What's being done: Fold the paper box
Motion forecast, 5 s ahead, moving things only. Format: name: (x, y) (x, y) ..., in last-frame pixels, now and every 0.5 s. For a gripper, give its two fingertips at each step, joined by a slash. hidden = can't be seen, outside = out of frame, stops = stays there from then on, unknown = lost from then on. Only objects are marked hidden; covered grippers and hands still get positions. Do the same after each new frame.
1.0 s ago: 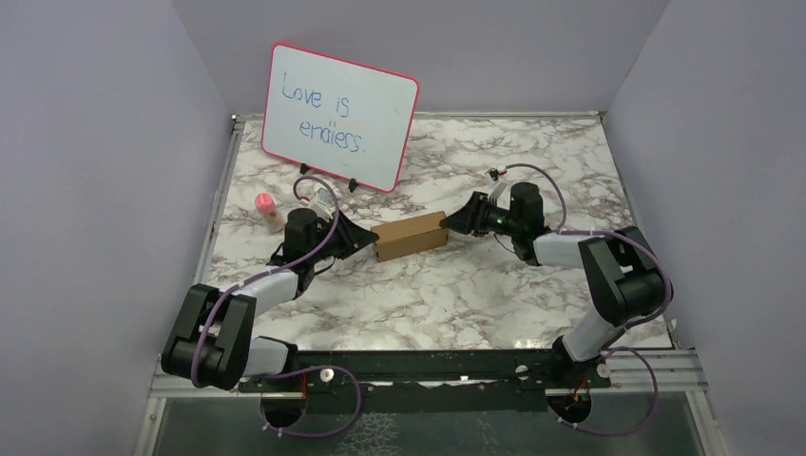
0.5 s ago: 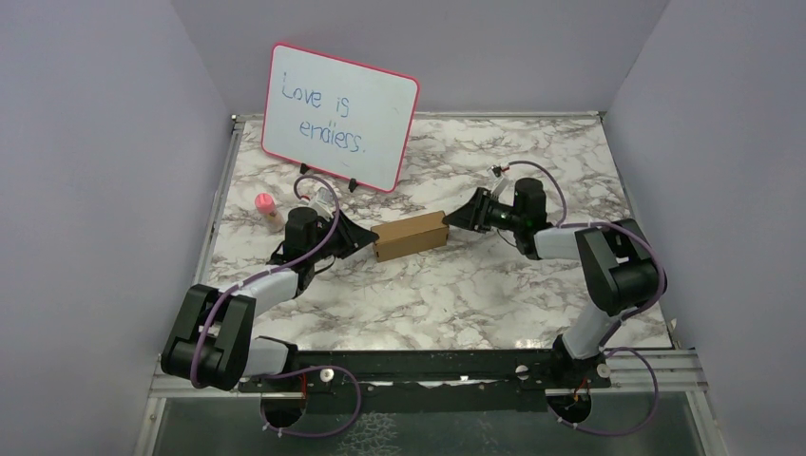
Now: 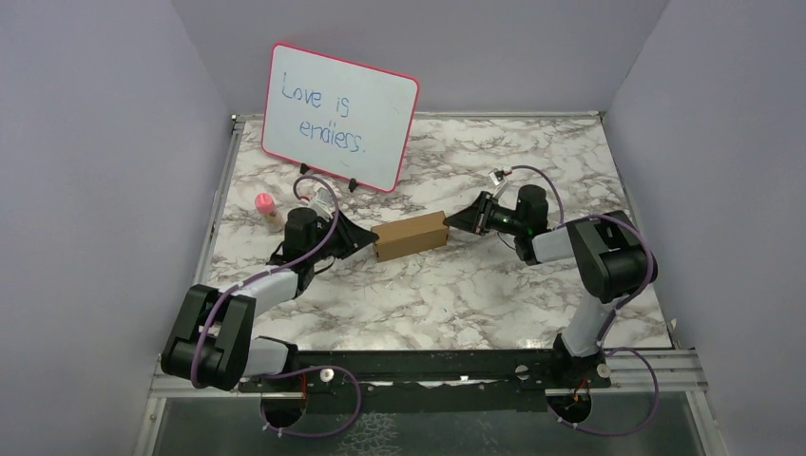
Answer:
brown cardboard box: (411, 236) (411, 236) (411, 236) (411, 236) (404, 232) (390, 222) (390, 222) (391, 222) (391, 223) (402, 227) (414, 240)
robot's left gripper: (371, 238)/(375, 236) (372, 240)/(375, 237) (370, 239)/(373, 238) (373, 239)/(375, 238) (365, 243)/(371, 238) (350, 241)/(371, 230) (351, 222)/(381, 221) (368, 213)/(395, 222) (378, 219)/(394, 227) (391, 220)/(404, 233) (410, 242)/(418, 257)
robot's right gripper: (446, 222)/(448, 222) (447, 222)/(448, 222) (448, 221)/(449, 221) (450, 222)/(451, 222) (450, 221)/(455, 221) (451, 225)/(460, 224) (456, 227)/(468, 224) (458, 226)/(473, 223) (459, 224)/(474, 220) (483, 214)/(504, 210) (533, 208)/(565, 213)

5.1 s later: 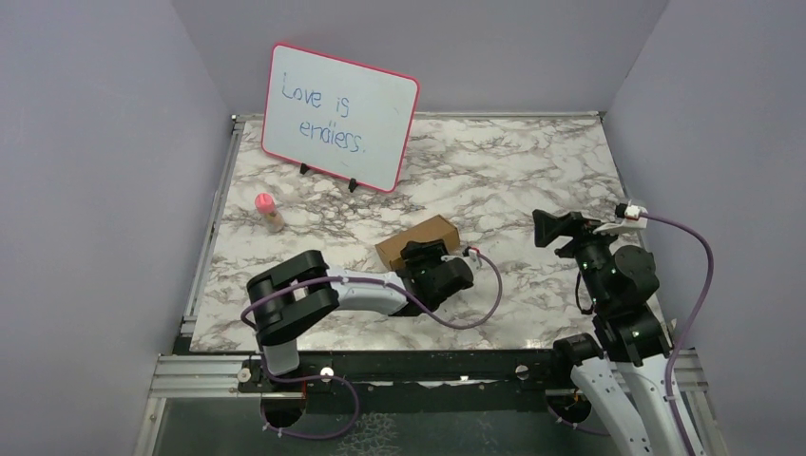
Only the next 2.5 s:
robot's left gripper: (412, 244)/(419, 261) (412, 241)/(428, 271) (377, 211)/(409, 232) (290, 196)/(329, 191) (247, 201)/(290, 196) (233, 207)/(276, 200)
robot's right gripper: (538, 209)/(572, 214) (539, 208)/(575, 213) (538, 208)/(575, 212) (540, 205)/(579, 209) (544, 201)/(584, 204) (545, 197)/(585, 199)

